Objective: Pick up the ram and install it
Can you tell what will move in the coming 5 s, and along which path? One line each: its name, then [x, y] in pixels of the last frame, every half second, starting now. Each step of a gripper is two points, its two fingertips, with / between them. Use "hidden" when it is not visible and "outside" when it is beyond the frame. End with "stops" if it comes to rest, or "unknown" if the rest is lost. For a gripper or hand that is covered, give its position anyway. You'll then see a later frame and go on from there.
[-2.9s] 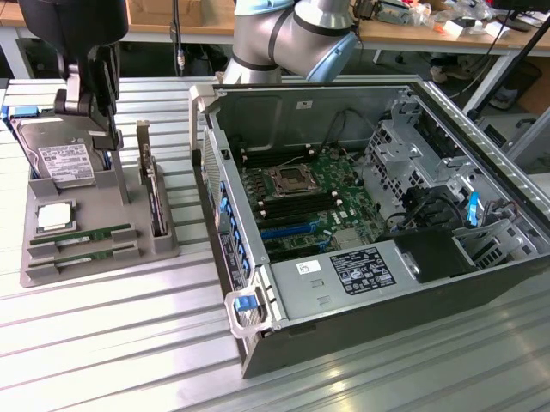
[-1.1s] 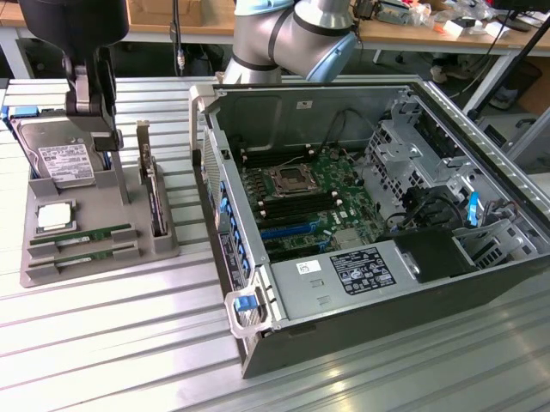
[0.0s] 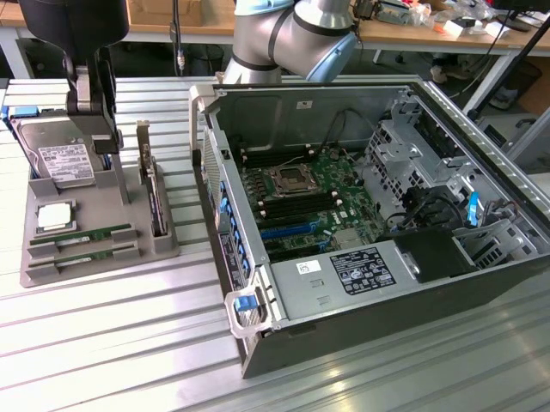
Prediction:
gripper: [110, 145]/[110, 149] [110, 139]/[109, 155] [110, 139]/[110, 155] [111, 143]/[110, 158] [112, 146]/[111, 161] [113, 149]/[112, 164] [113, 152]/[113, 168] [114, 154]/[113, 170] [114, 156]/[114, 172] stops

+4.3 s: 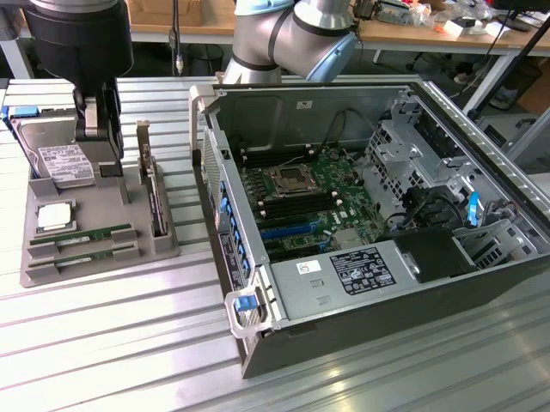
gripper: [115, 157]/[114, 173] [115, 160]/[115, 175] [116, 161]/[115, 177] [116, 163]/[116, 179] [117, 165]/[116, 181] [117, 167]/[117, 183] [118, 169]/[117, 184] [118, 171]/[118, 187] [119, 173]/[118, 189] stops

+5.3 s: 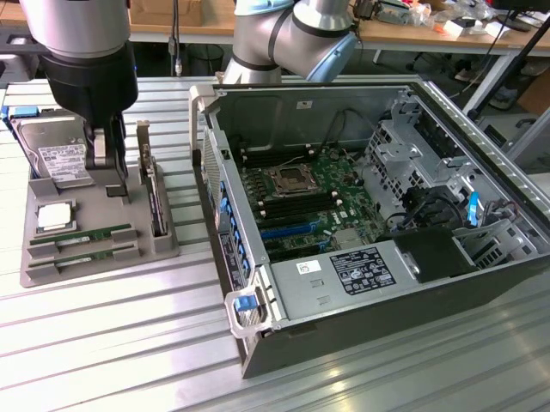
gripper: [120, 177]/[120, 193] [120, 179]/[120, 194] [120, 180]/[120, 196] [121, 182]/[121, 197] [121, 184]/[121, 199] [122, 186]/[122, 202] [122, 188]/[122, 203] [123, 190]/[123, 205] [123, 191]/[123, 206] stops

